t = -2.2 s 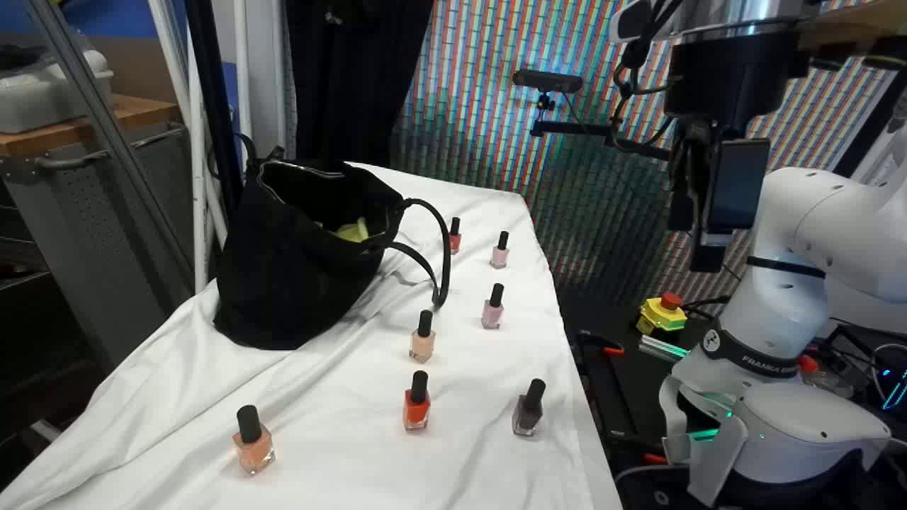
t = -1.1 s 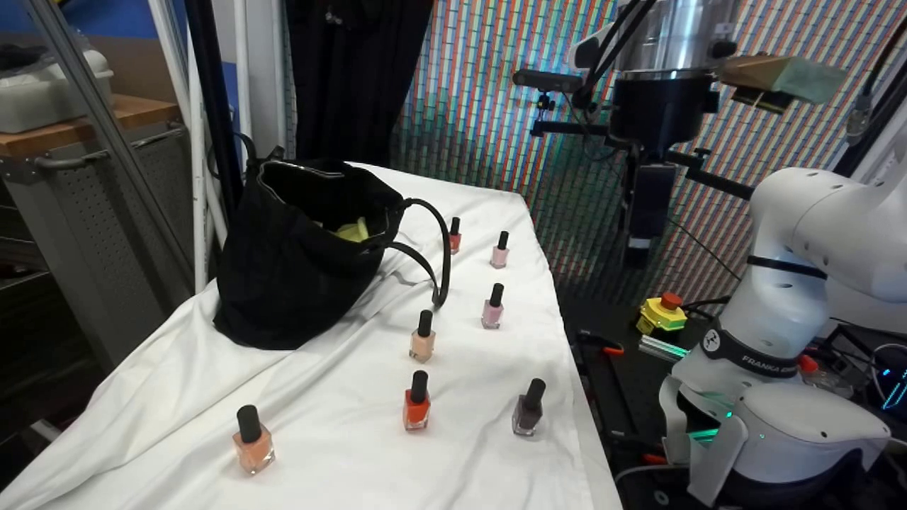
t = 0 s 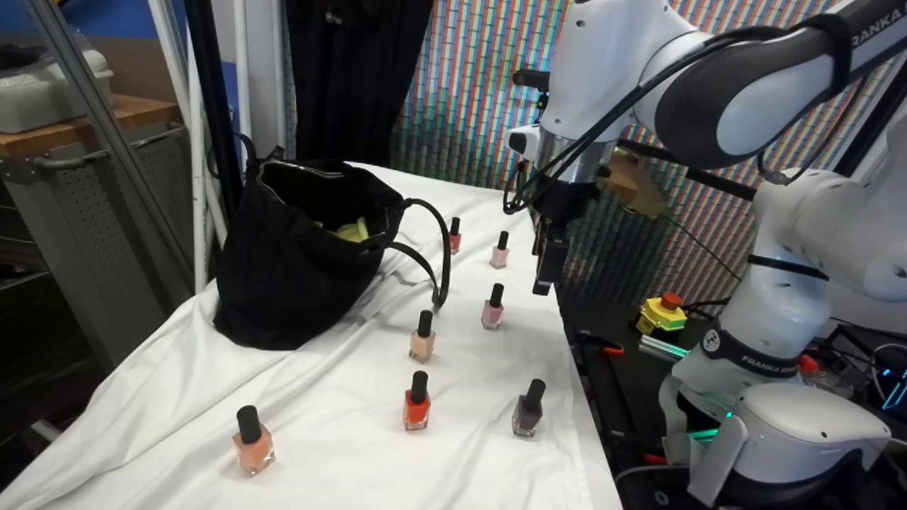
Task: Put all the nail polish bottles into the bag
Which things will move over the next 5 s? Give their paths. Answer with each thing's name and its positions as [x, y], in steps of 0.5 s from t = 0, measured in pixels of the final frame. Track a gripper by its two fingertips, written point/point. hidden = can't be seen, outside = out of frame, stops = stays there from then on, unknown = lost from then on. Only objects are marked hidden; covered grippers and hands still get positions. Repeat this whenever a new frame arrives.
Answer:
mauve pink nail polish bottle: [493, 307] [493, 307] [493, 307] [493, 307] [493, 307] [493, 307] [492, 304] [492, 296] [482, 274] [455, 238] [408, 202]
gripper: [540, 255]/[541, 291] [512, 268]/[519, 303] [495, 282]/[507, 314] [485, 293]/[501, 325] [478, 296]/[493, 328] [476, 293]/[492, 325] [479, 299]/[490, 322] [482, 301]/[489, 315] [481, 282]/[488, 297] [448, 241]/[454, 256] [396, 201]/[398, 216]

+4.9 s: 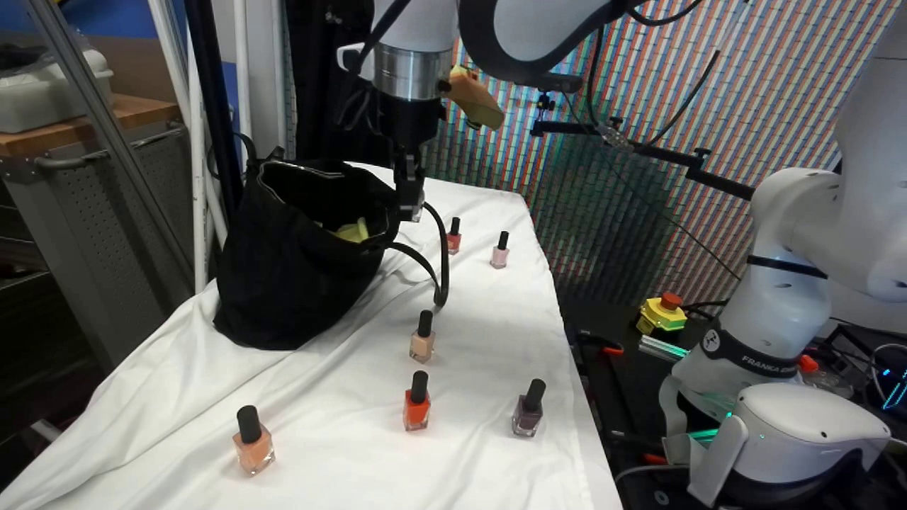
mauve pink nail polish bottle: [414, 201] [368, 205] hidden hidden hidden hidden hidden hidden hidden hidden hidden
gripper: [403, 205]/[406, 220] [352, 195]/[350, 210] [327, 187]/[319, 210] [333, 171]/[320, 203] [359, 179]/[343, 212] [402, 200]/[388, 237] [444, 227]/[437, 267] [465, 270]/[463, 316] [456, 293]/[452, 342] [441, 304]/[432, 352] [435, 308]/[424, 353]

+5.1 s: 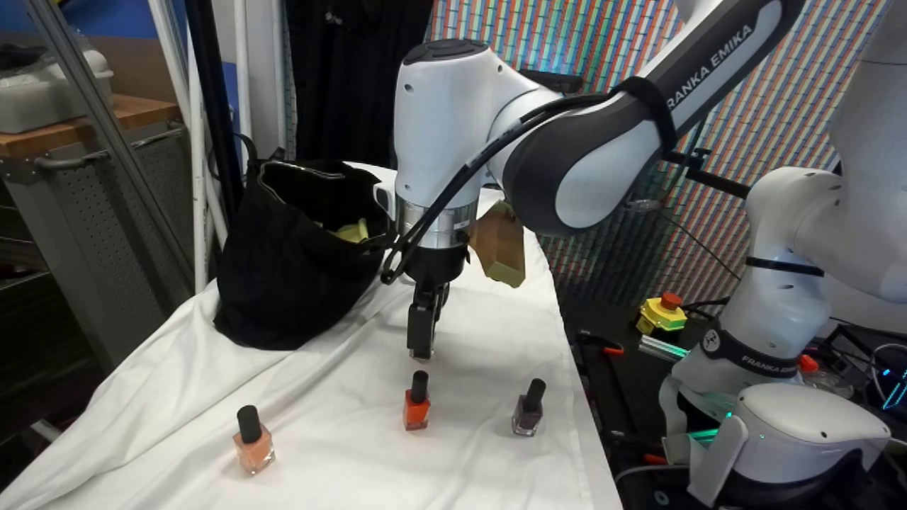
gripper: [434, 308]/[423, 354] [435, 314]/[423, 359] [435, 318]/[423, 363] [433, 322]/[420, 367] [428, 323]/[414, 367] [427, 324]/[414, 367] [424, 323]/[411, 366] [423, 323]/[411, 366] [423, 326]/[412, 366] [421, 338]/[415, 362] [426, 342]/[422, 361]

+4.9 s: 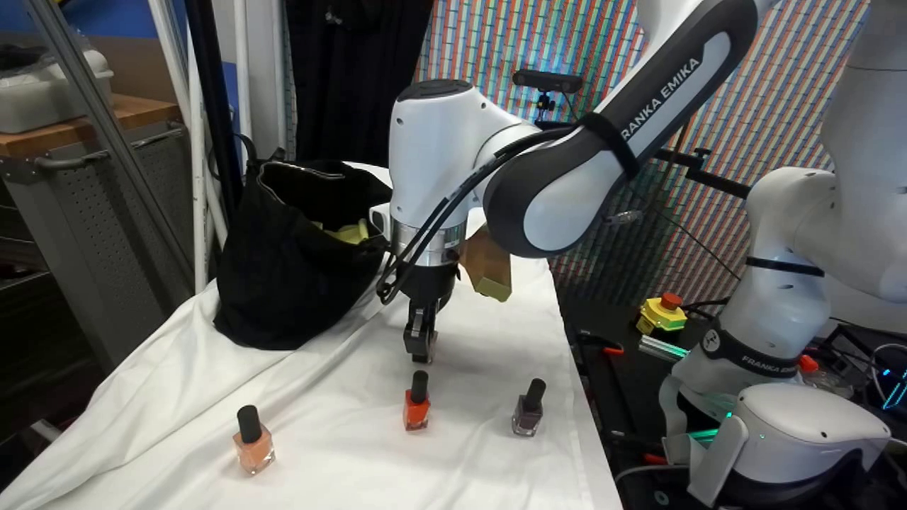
beige nail polish bottle: [427, 339] [426, 301] [425, 264] [394, 205] [358, 187] [337, 215] hidden hidden hidden hidden hidden
gripper: [425, 342]/[420, 361] [436, 329]/[432, 349] [426, 270]/[420, 288] [394, 205]/[384, 218] [356, 185]/[342, 196] [344, 186]/[323, 202] [359, 163]/[326, 186] [413, 136]/[385, 153] [448, 135]/[423, 152] [483, 146]/[462, 151] [491, 165]/[472, 170]

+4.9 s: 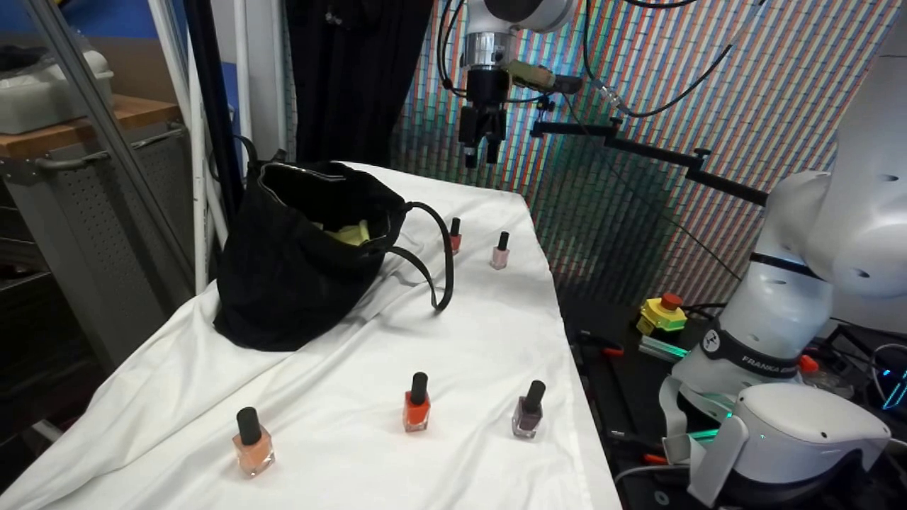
gripper: [492, 162]/[473, 167] [489, 183]/[471, 190] [482, 199]/[465, 210] [469, 211]/[452, 223] [460, 221]/[444, 236] [456, 224]/[440, 240] [452, 227]/[437, 244] [450, 232]/[435, 249] stops

